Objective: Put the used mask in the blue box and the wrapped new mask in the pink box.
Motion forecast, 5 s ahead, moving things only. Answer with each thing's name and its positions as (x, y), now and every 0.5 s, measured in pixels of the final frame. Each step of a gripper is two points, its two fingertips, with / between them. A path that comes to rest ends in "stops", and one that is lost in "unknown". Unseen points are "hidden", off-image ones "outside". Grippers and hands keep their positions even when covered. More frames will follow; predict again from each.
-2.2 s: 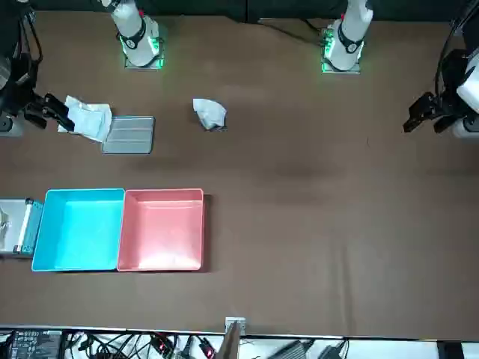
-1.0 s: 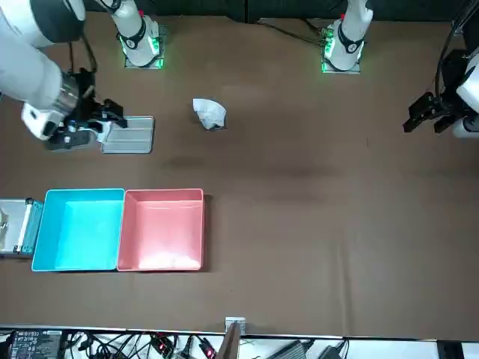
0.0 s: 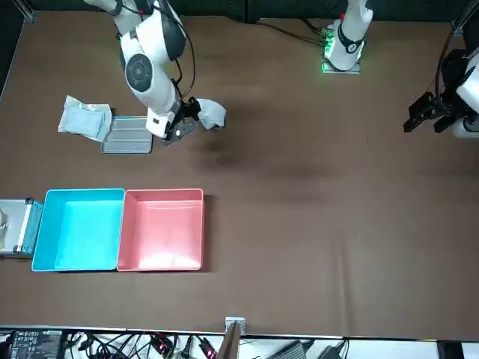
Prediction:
crumpled used mask: (210, 114) (210, 114) (210, 114) (210, 114) (205, 118) (189, 129) (167, 148) (133, 180) (99, 213) (81, 236) (91, 238)
left gripper: (198, 120)/(200, 112) (202, 120)/(205, 109) (205, 120)/(209, 107) (207, 118)/(210, 109) (202, 119)/(204, 113) (183, 126)/(185, 121) (159, 142)/(161, 137) (126, 173)/(127, 169) (92, 205)/(94, 201) (70, 228)/(72, 224) (71, 224)/(73, 220)

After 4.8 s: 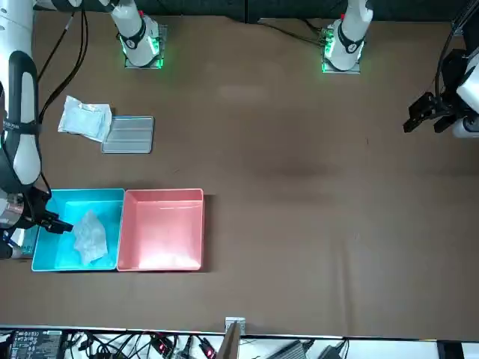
left gripper: (71, 230)/(73, 227) (71, 210)/(73, 206) (85, 183)/(86, 178) (104, 157)/(105, 151) (116, 137)/(116, 131) (121, 127)/(121, 121) (120, 125)/(120, 119) (116, 125)/(116, 119) (112, 125)/(113, 119) (110, 125)/(111, 120) (109, 126)/(109, 120)

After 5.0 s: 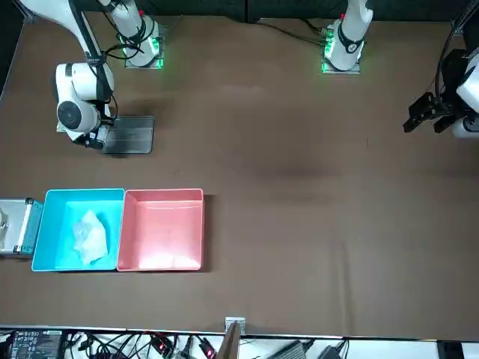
plastic-wrapped new mask: (84, 120) (82, 120) (84, 119) (82, 116) (85, 115) (87, 117) (101, 146) (116, 175) (130, 204) (139, 212) (148, 220)
left gripper: (109, 126)/(109, 120) (106, 122)/(107, 118) (101, 118)/(102, 114) (94, 114)/(94, 111) (86, 107)/(87, 103) (79, 102)/(80, 97) (95, 128)/(96, 124) (110, 155)/(112, 150) (126, 181)/(128, 177) (140, 193)/(142, 189) (153, 205)/(156, 201)

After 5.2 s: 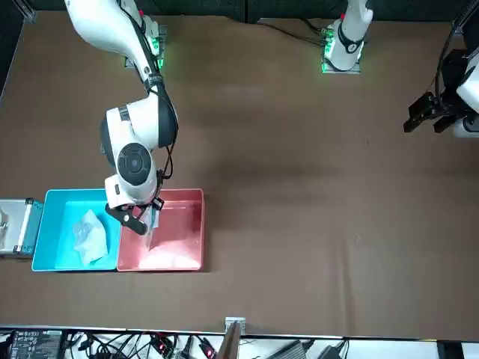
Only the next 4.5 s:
plastic-wrapped new mask: (151, 223) (160, 230) (164, 233) stops
left gripper: (158, 209)/(161, 206) (162, 214)/(168, 211) (152, 213)/(158, 209) (119, 199)/(123, 193) (89, 174)/(91, 168) (71, 148)/(74, 142) (57, 124)/(60, 118) (60, 114)/(63, 108) stops

